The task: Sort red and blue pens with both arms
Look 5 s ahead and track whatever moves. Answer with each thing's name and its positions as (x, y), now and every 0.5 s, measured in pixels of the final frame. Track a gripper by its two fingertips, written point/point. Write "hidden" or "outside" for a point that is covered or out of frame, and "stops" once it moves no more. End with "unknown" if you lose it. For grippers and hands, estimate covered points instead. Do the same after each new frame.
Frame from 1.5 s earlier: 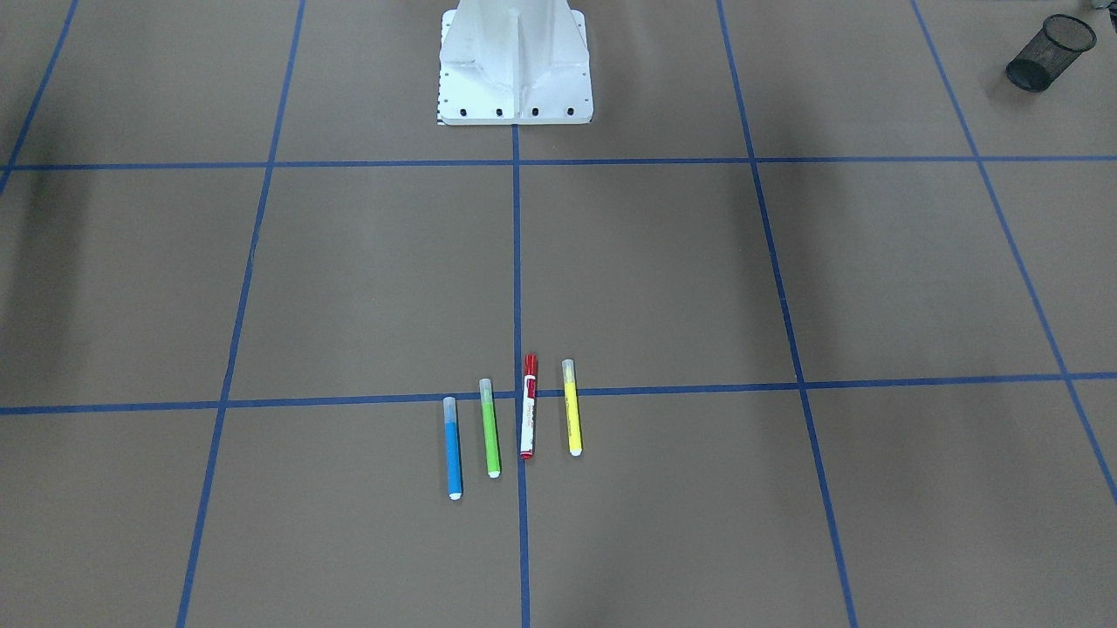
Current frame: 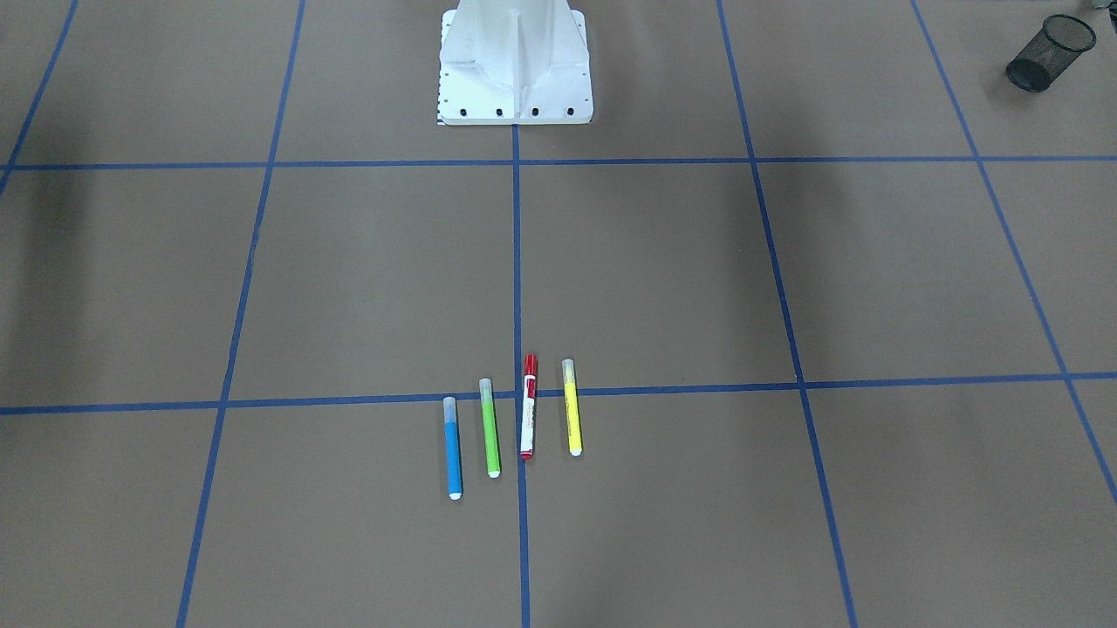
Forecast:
right gripper: outside outside outside (846, 277)/(918, 298) (667, 309)/(736, 325) (564, 339)/(633, 348) (512, 368)/(581, 370) (497, 376)/(564, 377) (500, 375)/(559, 377) (506, 374)/(552, 375) (514, 372)/(544, 373)

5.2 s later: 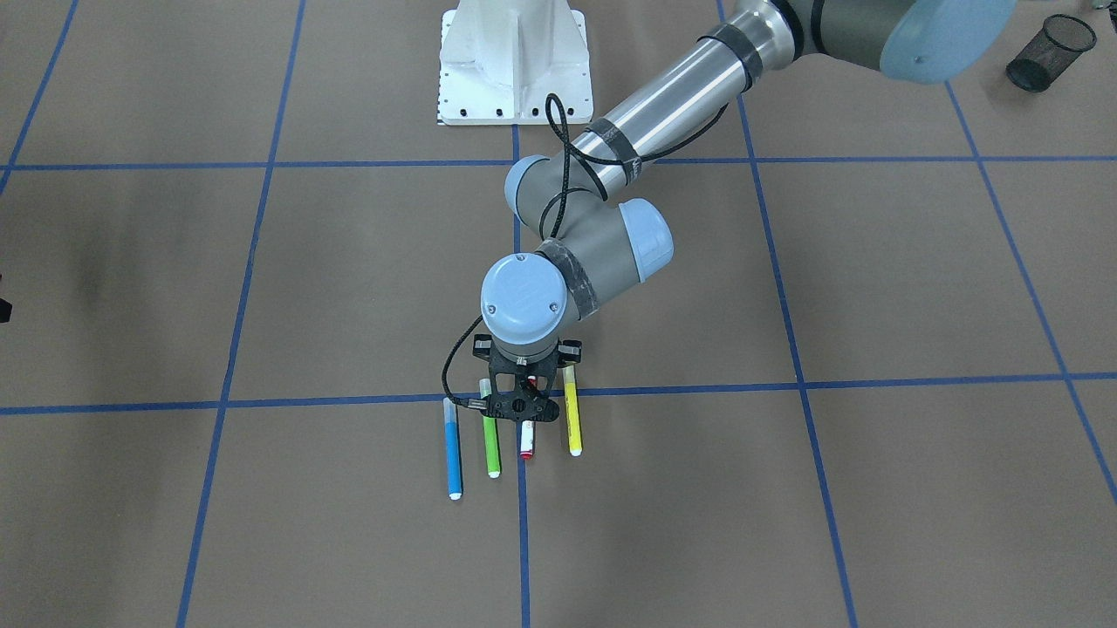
red and white pen: (529, 406) (527, 406) (528, 393) (534, 356) (564, 314) (716, 253) (869, 191) (987, 132) (1058, 78) (1114, 37) hidden
right gripper: (517, 372)/(541, 372) (519, 372)/(538, 372) (522, 358)/(538, 358) (529, 321)/(544, 321) (560, 280)/(576, 280) (717, 220)/(733, 224) (875, 160)/(890, 167) (965, 126)/(981, 134) outside outside outside

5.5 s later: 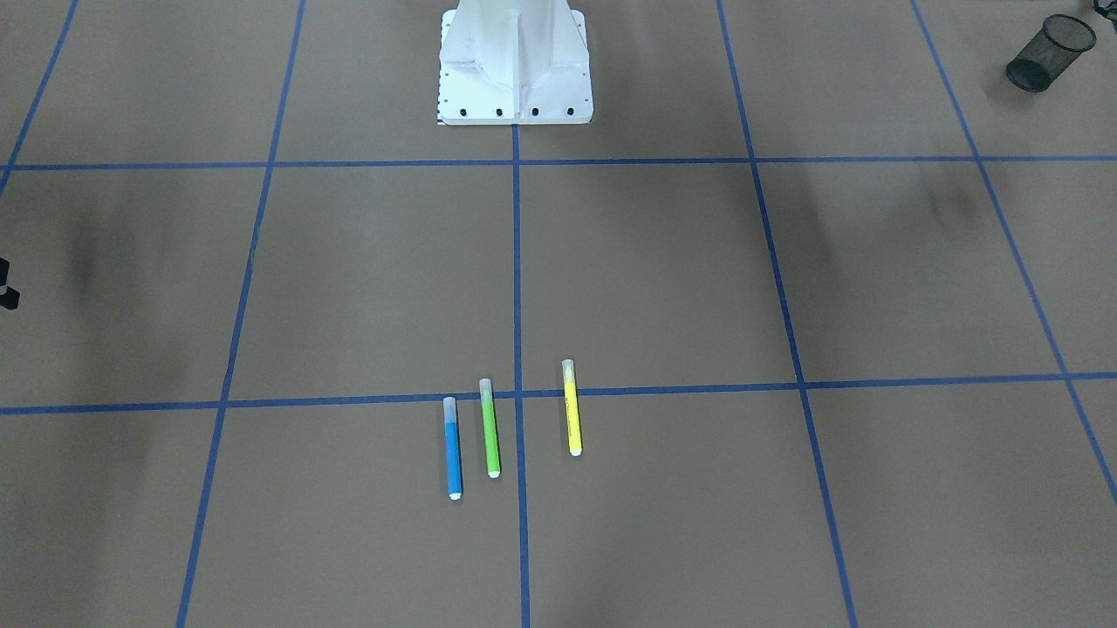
red and white pen: hidden hidden (1091, 4) (1091, 4) (1090, 4) (1089, 7) (1075, 23) (1058, 43) stops

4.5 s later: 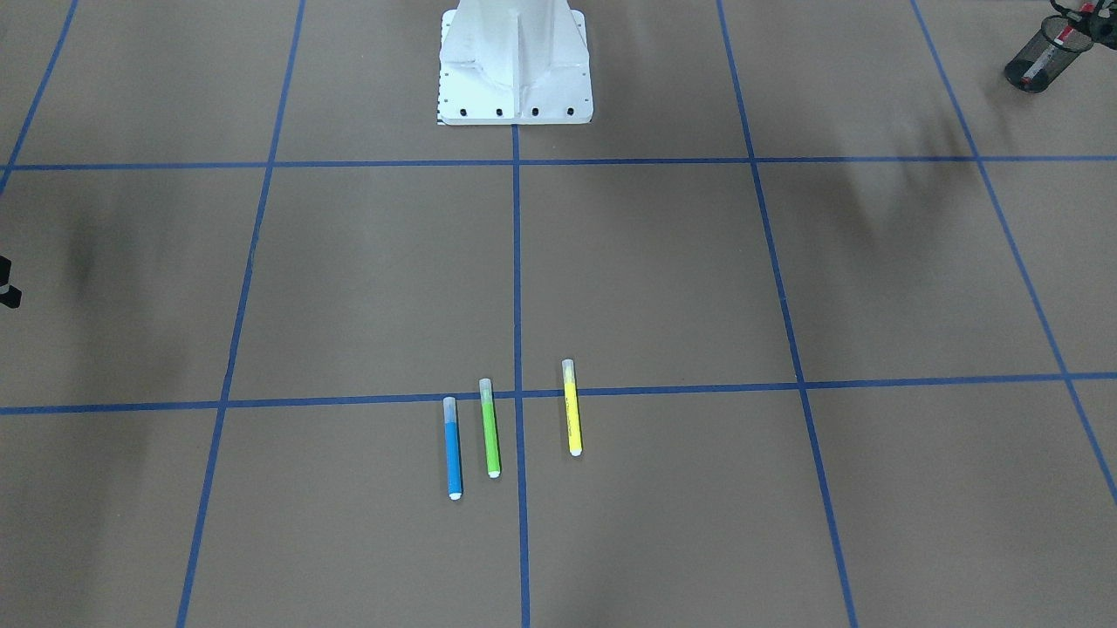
left gripper: (16, 304)/(0, 321) (17, 304)/(0, 322) (19, 305)/(0, 322) (21, 305)/(0, 323) (87, 315)/(11, 332) (208, 321)/(128, 339) (335, 326)/(257, 345) (428, 363)/(356, 377) (465, 391)/(396, 399) (474, 404)/(407, 408) (482, 415)/(417, 415)

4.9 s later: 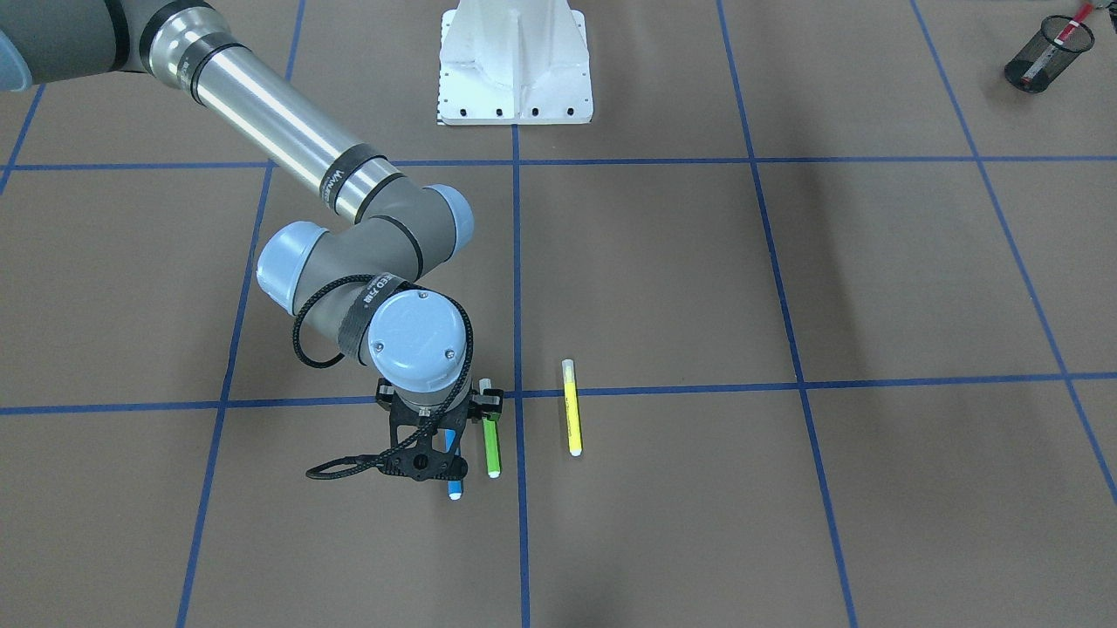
blue pen: (452, 448) (452, 448) (452, 448) (452, 448) (452, 448) (449, 446) (441, 440) (432, 433) (344, 395) (245, 352) (147, 285)
left gripper: (482, 415)/(417, 415) (481, 413)/(419, 413) (479, 412)/(421, 412) (470, 411)/(431, 411) (461, 410)/(438, 410) (455, 407)/(439, 407) (448, 398)/(432, 398) (441, 388)/(425, 388) (354, 349)/(338, 349) (257, 305)/(240, 305) (144, 242)/(127, 249)

